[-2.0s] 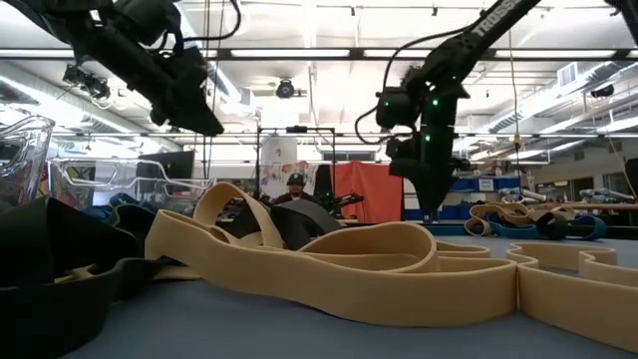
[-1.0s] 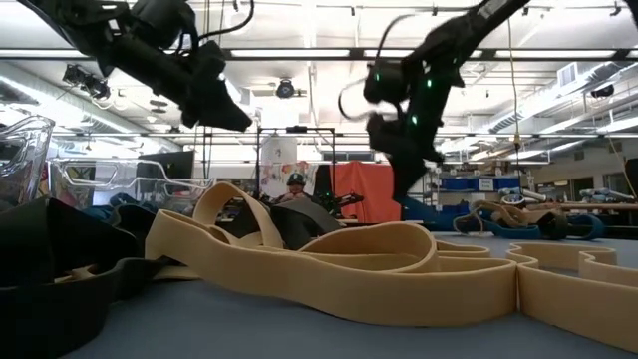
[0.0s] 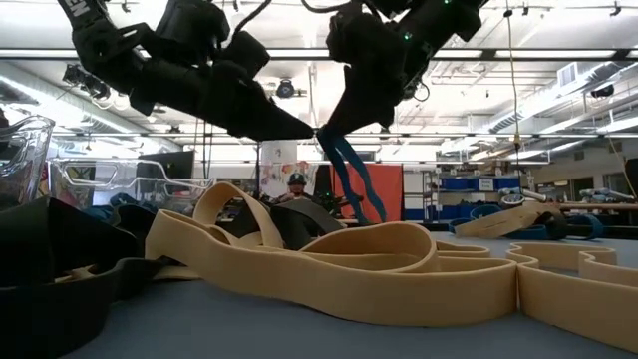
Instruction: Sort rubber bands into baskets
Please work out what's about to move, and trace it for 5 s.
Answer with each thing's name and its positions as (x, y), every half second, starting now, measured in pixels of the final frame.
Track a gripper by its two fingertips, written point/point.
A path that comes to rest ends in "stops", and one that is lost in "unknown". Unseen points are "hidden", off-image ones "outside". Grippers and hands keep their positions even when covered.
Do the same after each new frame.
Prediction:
blue rubber band: (352, 179) (327, 161) (302, 142) (302, 144) (228, 129) (182, 157) (161, 183) (162, 186) (163, 189) (164, 199) (165, 206)
robot's left gripper: (313, 134)/(310, 131) (315, 126)/(312, 126) (314, 120)/(312, 119) (313, 126)/(313, 126) (257, 115)/(258, 115) (195, 121)/(196, 121) (157, 146)/(160, 147) (143, 148)/(157, 155) (141, 141)/(156, 148) (140, 150)/(153, 157) (142, 128)/(158, 132)
robot's right gripper: (326, 136)/(327, 136) (306, 102)/(306, 103) (288, 78)/(288, 78) (290, 82)/(291, 83) (307, 111)/(312, 119) (307, 106)/(313, 114) (325, 131)/(330, 136) (383, 179)/(389, 180) (397, 185)/(403, 186) (397, 185)/(403, 187) (403, 185)/(408, 188)

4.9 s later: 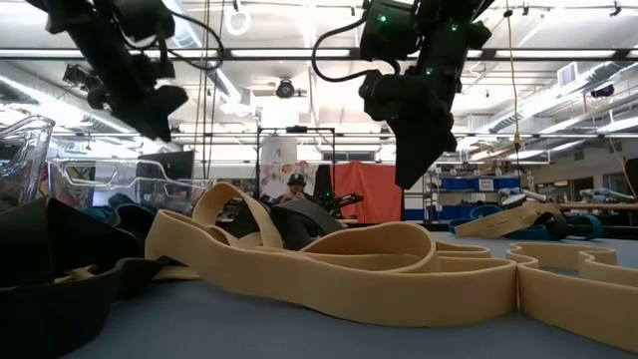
blue rubber band: (508, 222) (508, 222) (508, 222) (508, 222) (508, 222) (508, 222) (508, 223) (508, 223) (490, 208) (429, 160) (364, 105)
robot's left gripper: (155, 137)/(168, 140) (206, 144)/(216, 140) (242, 81)/(241, 69) (246, 91)/(244, 78) (276, 128)/(277, 117) (277, 133)/(279, 122) (277, 132)/(279, 121) (277, 133)/(279, 121) (281, 122)/(282, 110) (291, 87)/(290, 72) (317, 83)/(317, 65)
robot's right gripper: (402, 184)/(407, 188) (403, 185)/(408, 189) (419, 190)/(421, 192) (443, 194)/(444, 192) (492, 191)/(494, 185) (482, 200)/(491, 193) (476, 203)/(485, 200) (492, 222)/(498, 218) (477, 190)/(477, 189) (405, 133)/(405, 133) (343, 69)/(343, 70)

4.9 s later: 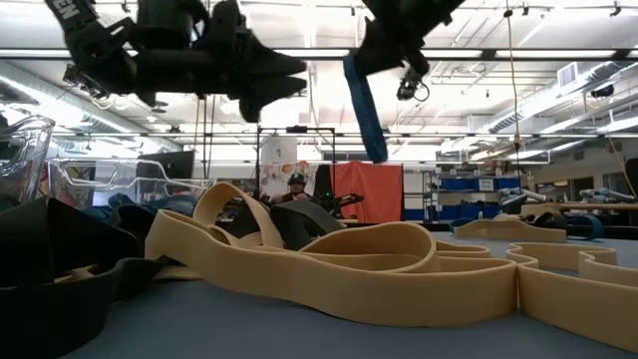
blue rubber band: (366, 108) (358, 93) (350, 79) (343, 82) (291, 106) (210, 135) (161, 176) (153, 200) stops
robot's left gripper: (308, 82)/(307, 65) (346, 105)/(347, 81) (352, 87)/(350, 77) (348, 74)/(348, 74) (304, 99)/(304, 99) (215, 124)/(216, 124) (165, 160)/(167, 160) (163, 166)/(177, 169) (232, 127)/(243, 121) (249, 131)/(259, 125) (252, 130)/(261, 123)
robot's right gripper: (347, 77)/(348, 78) (333, 49)/(333, 50) (331, 45)/(332, 45) (336, 51)/(338, 54) (408, 127)/(418, 124) (470, 190)/(478, 184) (465, 194)/(475, 189) (469, 201)/(480, 198) (469, 200)/(482, 201) (461, 209)/(471, 207) (475, 225)/(482, 221)

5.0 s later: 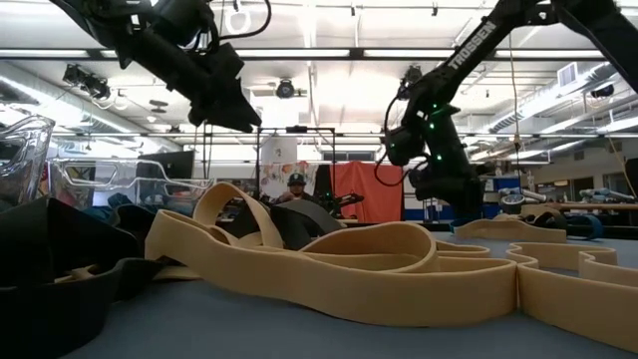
blue rubber band: (477, 225) (455, 190) (433, 155) (407, 131) (376, 126) (359, 118) (361, 108) (356, 120) (303, 119) (250, 118) (196, 118)
robot's left gripper: (252, 130)/(261, 123) (256, 123)/(265, 116) (293, 118)/(300, 108) (324, 91)/(330, 76) (335, 105)/(340, 90) (337, 106)/(341, 93) (340, 98)/(341, 86) (341, 99)/(342, 83) (341, 96)/(341, 91) (317, 108)/(317, 108) (233, 89)/(233, 89)
robot's right gripper: (475, 225)/(482, 221) (485, 214)/(485, 214) (443, 136)/(443, 136) (395, 100)/(395, 100) (358, 90)/(358, 90) (353, 86)/(353, 87) (347, 81)/(347, 81) (348, 82)/(348, 82) (335, 66)/(336, 67) (348, 82)/(351, 83) (466, 144)/(466, 143)

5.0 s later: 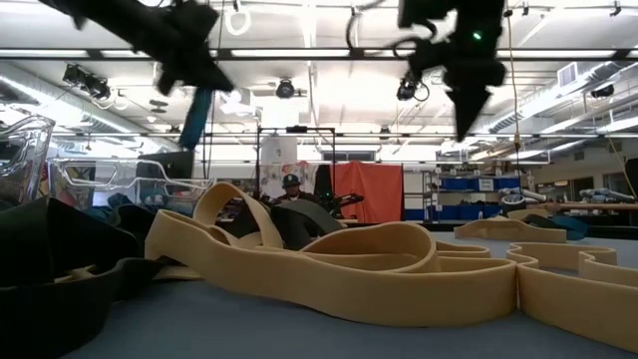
blue rubber band: (196, 118) (148, 146) (136, 206) stops
blue rubber band: (564, 227) (564, 227) (564, 227) (564, 227) (564, 227) (567, 230) (562, 226) (517, 201) (429, 153) (393, 133) (393, 133)
tan rubber band: (509, 230) (509, 230) (509, 230) (509, 230) (509, 230) (509, 230) (509, 230) (502, 229) (471, 225) (457, 225) (460, 226)
tan rubber band: (526, 218) (526, 218) (526, 218) (526, 218) (526, 218) (526, 218) (526, 217) (506, 215) (454, 201) (430, 207) (433, 226)
black rubber band: (540, 225) (540, 225) (540, 225) (540, 225) (540, 225) (540, 225) (539, 225) (519, 225) (502, 222) stops
robot's left gripper: (233, 89)/(233, 89) (188, 122)/(192, 121) (175, 126)/(194, 123) (196, 119)/(212, 113) (223, 107)/(234, 100) (233, 94)/(243, 80) (243, 94)/(252, 79) (273, 131)/(284, 119) (315, 110)/(322, 96) (324, 103)/(331, 89) (324, 103)/(331, 89)
robot's right gripper: (466, 144)/(466, 143) (523, 175)/(519, 170) (571, 159)/(563, 150) (566, 159)/(568, 153) (557, 199)/(563, 196) (565, 234)/(570, 231) (568, 231)/(568, 231) (510, 185)/(510, 185) (401, 99)/(401, 99) (369, 85)/(369, 85) (375, 98)/(375, 98)

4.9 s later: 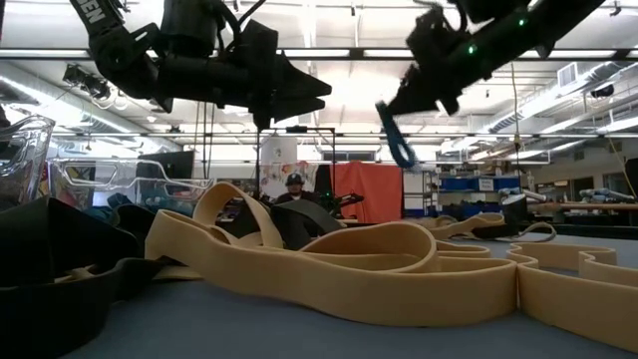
blue rubber band: (397, 136) (376, 121) (359, 97) (367, 95) (360, 103) (355, 110) (303, 124) (239, 140) (175, 156) (135, 172) (106, 189)
robot's left gripper: (324, 103)/(331, 89) (325, 103)/(331, 89) (325, 101)/(331, 88) (336, 99)/(341, 85) (371, 112)/(375, 103) (366, 112)/(366, 112) (298, 97)/(298, 96) (214, 107)/(214, 107) (160, 132)/(160, 132) (131, 148)/(131, 148) (125, 152)/(125, 152)
robot's right gripper: (383, 113)/(383, 113) (366, 69)/(366, 69) (366, 57)/(366, 57) (363, 47)/(363, 48) (361, 51)/(361, 52) (360, 60)/(360, 63) (373, 82)/(375, 90) stops

